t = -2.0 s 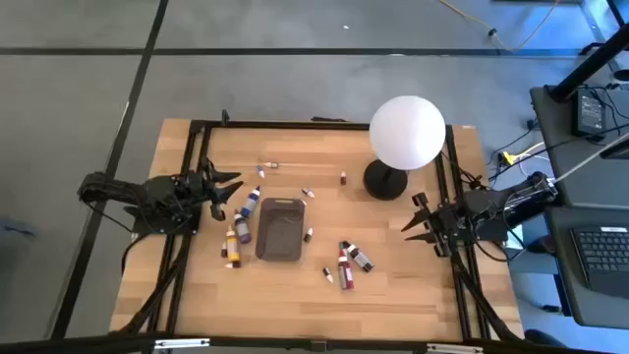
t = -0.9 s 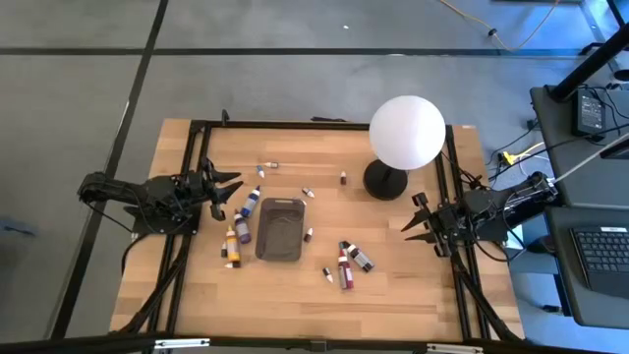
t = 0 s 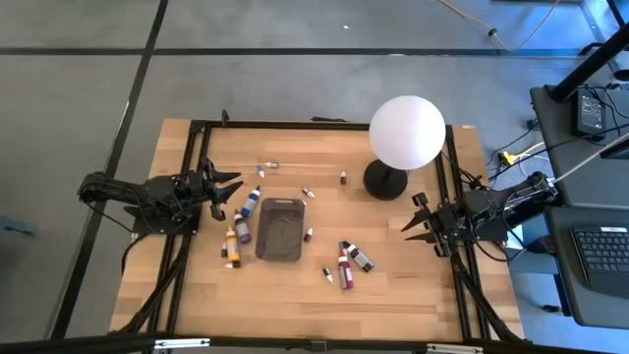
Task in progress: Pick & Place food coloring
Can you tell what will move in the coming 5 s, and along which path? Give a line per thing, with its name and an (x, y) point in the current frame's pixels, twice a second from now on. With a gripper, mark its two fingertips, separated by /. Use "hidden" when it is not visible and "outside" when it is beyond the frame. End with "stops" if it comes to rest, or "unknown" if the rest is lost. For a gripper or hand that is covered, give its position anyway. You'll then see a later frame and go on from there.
robot's left gripper: (241, 175)/(243, 182) (241, 175)/(243, 182) (241, 175)/(243, 182) (241, 175)/(243, 182) (241, 175)/(243, 182) (241, 174)/(243, 181) (241, 173)/(243, 183) (240, 170)/(244, 184) (232, 155)/(240, 165) (235, 166)/(245, 174) (247, 182)/(256, 190)

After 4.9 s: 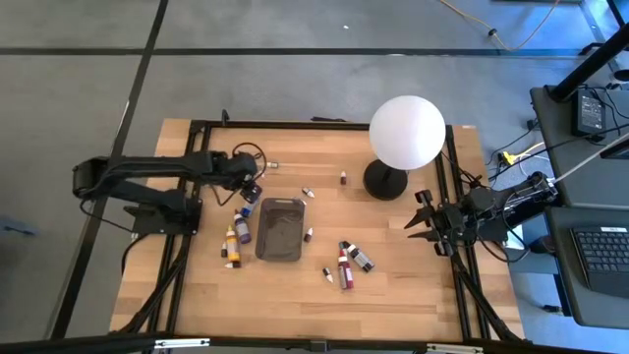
blue food coloring bottle: (251, 202) (251, 202) (250, 203) (249, 200) (248, 198) (257, 188) (275, 194) (281, 207) (277, 214) (282, 218) (284, 216)
robot's left gripper: (243, 180)/(252, 187) (249, 186)/(258, 194) (251, 192)/(259, 200) (253, 194)/(258, 198) (253, 192)/(258, 197) (265, 176)/(269, 181) (293, 183)/(293, 191) (281, 203)/(279, 211) (285, 208)/(284, 215) (290, 212)/(289, 219) (293, 210)/(292, 218)

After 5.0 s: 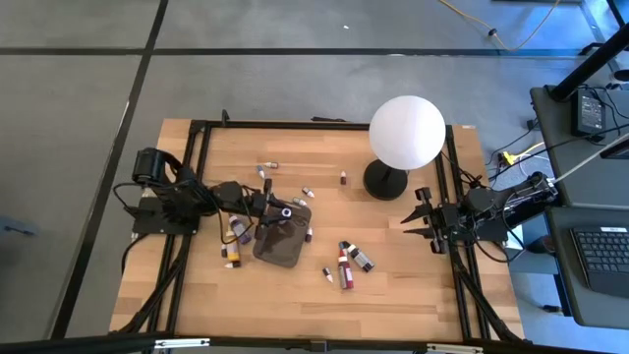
robot's left gripper: (293, 210)/(292, 218) (294, 210)/(293, 218) (294, 203)/(294, 211) (294, 202)/(294, 211) (294, 201)/(294, 211) (291, 202)/(291, 211) (289, 201)/(289, 211) (281, 194)/(282, 204) (283, 213)/(283, 223) (248, 194)/(255, 199) (237, 199)/(246, 201)

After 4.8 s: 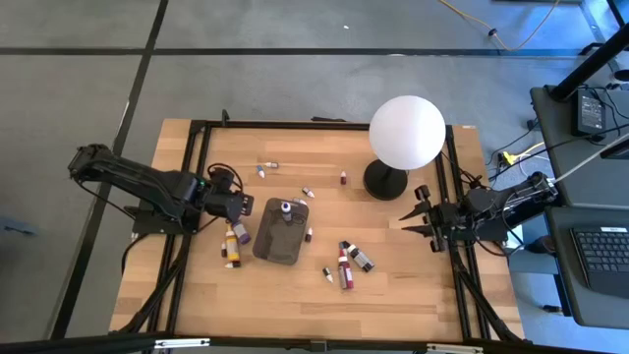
blue food coloring bottle: (286, 211) (286, 211) (286, 211) (286, 211) (286, 211) (287, 212) (286, 213) (280, 215) (275, 217) stops
small dark bottle with white cap: (309, 235) (309, 235) (309, 235) (309, 235) (309, 235) (309, 235) (310, 235) (310, 235) (310, 235) (325, 235) (338, 234)
small dark bottle with white cap: (224, 250) (224, 250) (224, 250) (224, 250) (224, 250) (224, 250) (221, 250) (217, 251) (213, 251) stops
robot's left gripper: (235, 195)/(244, 197) (232, 203)/(241, 202) (226, 210)/(236, 209) (224, 214)/(234, 212) (227, 217)/(236, 216) (238, 219)/(247, 218) (237, 221)/(246, 221) (235, 225)/(244, 227) (236, 226)/(244, 227) (241, 224)/(247, 226) (243, 213)/(250, 215)

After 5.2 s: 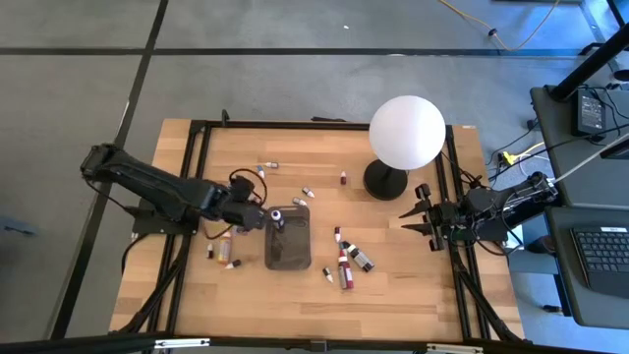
purple food coloring bottle: (250, 221) (272, 209) (281, 230) (276, 235) (276, 234) (278, 232) stops
robot's left gripper: (253, 201)/(259, 205) (278, 197)/(283, 204) (293, 225)/(295, 233) (277, 226)/(279, 234) (280, 226)/(281, 234) (282, 224)/(284, 232) (285, 222)/(287, 231) (285, 222)/(287, 231) (285, 224)/(287, 233) (280, 224)/(282, 233) (255, 212)/(259, 221)

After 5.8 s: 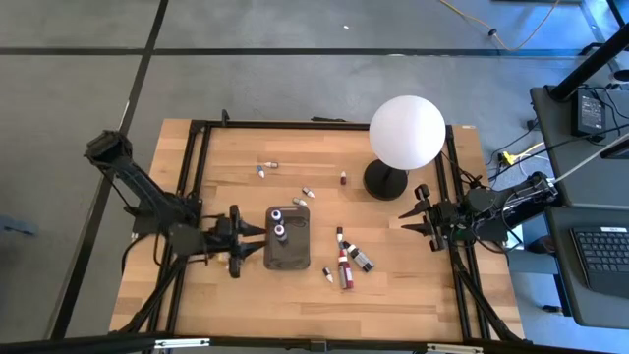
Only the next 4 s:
robot's left gripper: (269, 232)/(270, 242) (249, 222)/(254, 227) (243, 227)/(248, 232) (245, 220)/(250, 225) (244, 218)/(251, 226) (238, 219)/(248, 228) (227, 223)/(237, 228) (221, 232)/(231, 237) (222, 234)/(228, 237)
robot's right gripper: (401, 226)/(399, 218) (401, 226)/(399, 218) (401, 227)/(399, 218) (401, 227)/(398, 219) (398, 214)/(397, 206) stops

